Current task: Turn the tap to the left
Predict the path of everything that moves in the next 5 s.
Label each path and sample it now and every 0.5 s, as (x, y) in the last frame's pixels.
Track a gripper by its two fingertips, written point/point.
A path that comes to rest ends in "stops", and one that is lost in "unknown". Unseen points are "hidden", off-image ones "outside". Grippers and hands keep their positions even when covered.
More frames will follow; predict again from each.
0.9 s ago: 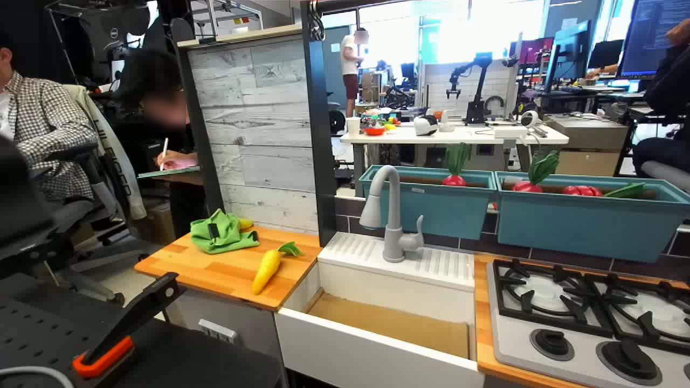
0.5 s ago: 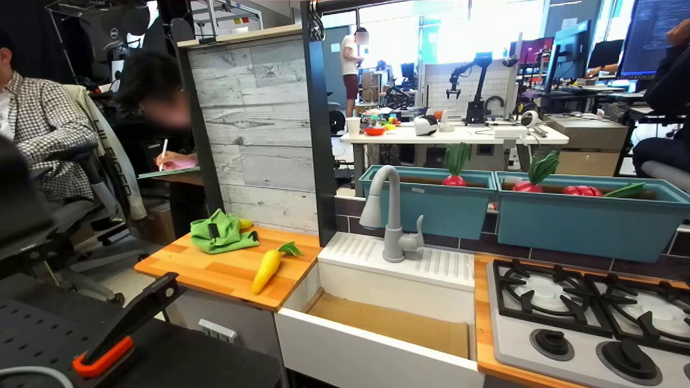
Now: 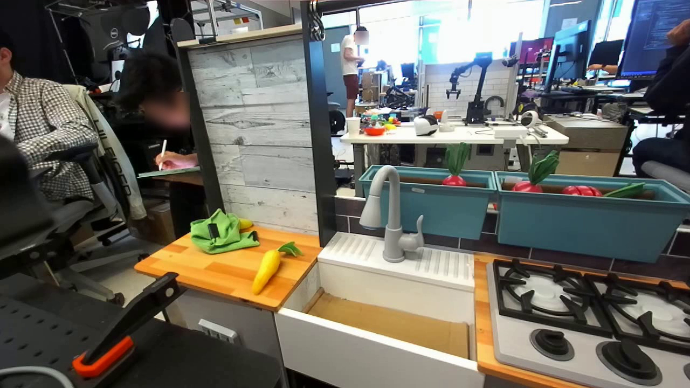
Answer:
gripper: outside outside/(39, 5) (233, 90)/(188, 87) (320, 144)/(276, 126) (364, 177)/(318, 156) (363, 178)/(318, 157) (373, 222)/(331, 196) (383, 242)/(340, 221) (391, 222)/(348, 207) (394, 223)/(366, 214) (386, 223)/(371, 218)

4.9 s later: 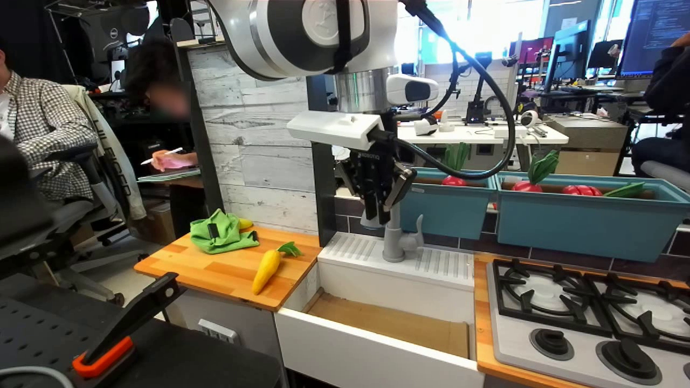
gripper: (384, 223)/(373, 219) (398, 223)/(364, 212) (392, 214)/(352, 201) (384, 212)/(364, 205) (378, 210)/(367, 206) (374, 208)/(364, 204) (367, 206)/(358, 201) (356, 201)/(349, 195) (350, 192)/(344, 186) (358, 206)/(344, 192) (361, 208)/(342, 190)

